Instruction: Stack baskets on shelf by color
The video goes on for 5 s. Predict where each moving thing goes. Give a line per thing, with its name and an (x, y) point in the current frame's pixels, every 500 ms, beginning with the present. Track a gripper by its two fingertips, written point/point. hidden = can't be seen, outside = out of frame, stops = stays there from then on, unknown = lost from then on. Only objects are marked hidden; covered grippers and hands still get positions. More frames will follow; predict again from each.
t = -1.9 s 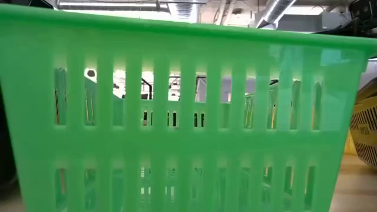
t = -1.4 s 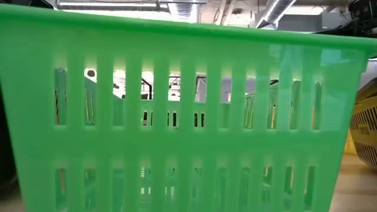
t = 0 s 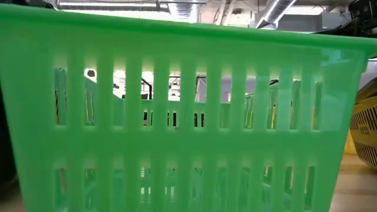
yellow plastic basket: (342, 125) (342, 125) (342, 125) (342, 125) (342, 125) (342, 125) (342, 125) (342, 125) (342, 125) (335, 117) (327, 107)
robot's left gripper: (90, 43)/(90, 43) (97, 48)/(97, 47) (96, 11)/(96, 10) outside outside outside outside stops
robot's right gripper: (305, 38)/(303, 39) (305, 27)/(304, 28) outside outside outside outside (321, 2)/(324, 13) outside outside outside outside

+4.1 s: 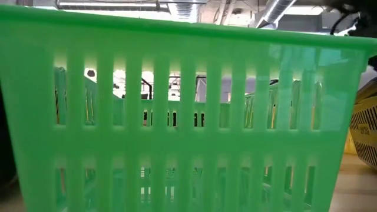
yellow plastic basket: (342, 125) (333, 115) (325, 105) (318, 97) hidden (223, 1) (222, 53) (233, 94) (235, 110) (237, 115) (239, 119)
robot's right gripper: outside outside outside (317, 42)/(318, 42) outside outside (233, 53)/(233, 53) (238, 92)/(238, 93) (239, 96)/(239, 96) (248, 103)/(248, 103) (245, 104)/(245, 104)

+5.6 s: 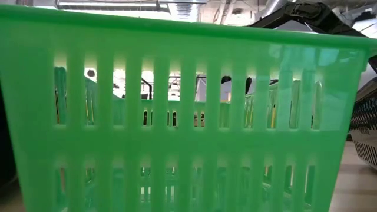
yellow slotted basket: (82, 112) (82, 112) (82, 112) (82, 112) (82, 112) (82, 112) (82, 112) (82, 112) (82, 112) (113, 66) (143, 20)
robot's left gripper: outside outside (91, 12)/(93, 6) (106, 41)/(107, 36) (89, 79)/(87, 76) (90, 100)/(89, 98) (95, 102)/(95, 101) (86, 113)/(85, 112) (90, 114)/(90, 114) (126, 55)/(126, 55) outside
robot's right gripper: (242, 104)/(242, 105) (234, 93)/(234, 94) (217, 34)/(218, 36) outside outside outside outside outside outside outside outside

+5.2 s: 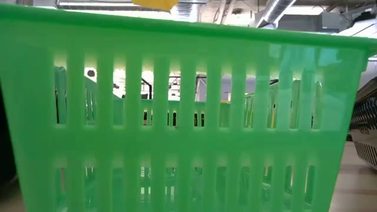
yellow slotted basket: (155, 1) (168, 15) (179, 32) (182, 32) (184, 32) (183, 34) (182, 34) hidden hidden hidden (218, 64)
robot's left gripper: outside (146, 3)/(146, 3) (155, 22)/(155, 22) (157, 21)/(157, 21) (161, 19)/(161, 19) (162, 18)/(162, 18) (172, 1)/(173, 1) outside (130, 36)/(136, 35) (133, 39)/(139, 37) (133, 39)/(138, 37)
robot's right gripper: outside (194, 5)/(195, 8) outside (193, 21)/(197, 25) (193, 25)/(196, 27) (198, 33)/(198, 33) (206, 35)/(206, 35) (207, 37)/(207, 37) (232, 37)/(232, 37) (237, 42)/(237, 42) (239, 65)/(239, 65)

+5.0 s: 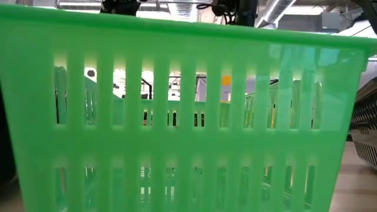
yellow slotted basket: (218, 64) (230, 69) (237, 81) (239, 99) (240, 102) (240, 106) (241, 111) stops
robot's left gripper: (133, 39)/(138, 37) (133, 39)/(137, 37) (133, 40)/(137, 37) (134, 39)/(138, 37) (138, 38)/(142, 36) (138, 38)/(143, 35) (138, 38)/(143, 35) (154, 35)/(158, 31) (176, 80)/(177, 74) (177, 96)/(176, 92) (181, 111)/(179, 110)
robot's right gripper: (239, 65)/(239, 65) (243, 66)/(244, 66) (250, 80)/(250, 80) (252, 95)/(252, 95) (252, 98)/(253, 99) (245, 91)/(250, 93) (234, 55)/(239, 58) outside outside outside outside

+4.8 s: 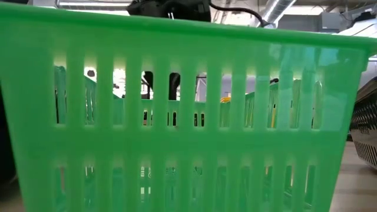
black slotted basket: (176, 122) (180, 114) (193, 59) (193, 54) (196, 73) (201, 90) (208, 105) (210, 112) (210, 115) stops
robot's left gripper: (177, 109)/(175, 108) (174, 136)/(173, 136) (192, 71)/(192, 71) (194, 64)/(194, 64) (191, 96)/(191, 96) (196, 99)/(196, 99) (203, 97)/(203, 97) (203, 111)/(203, 111) (203, 109)/(203, 109) (202, 109)/(202, 110) (206, 94)/(208, 92)

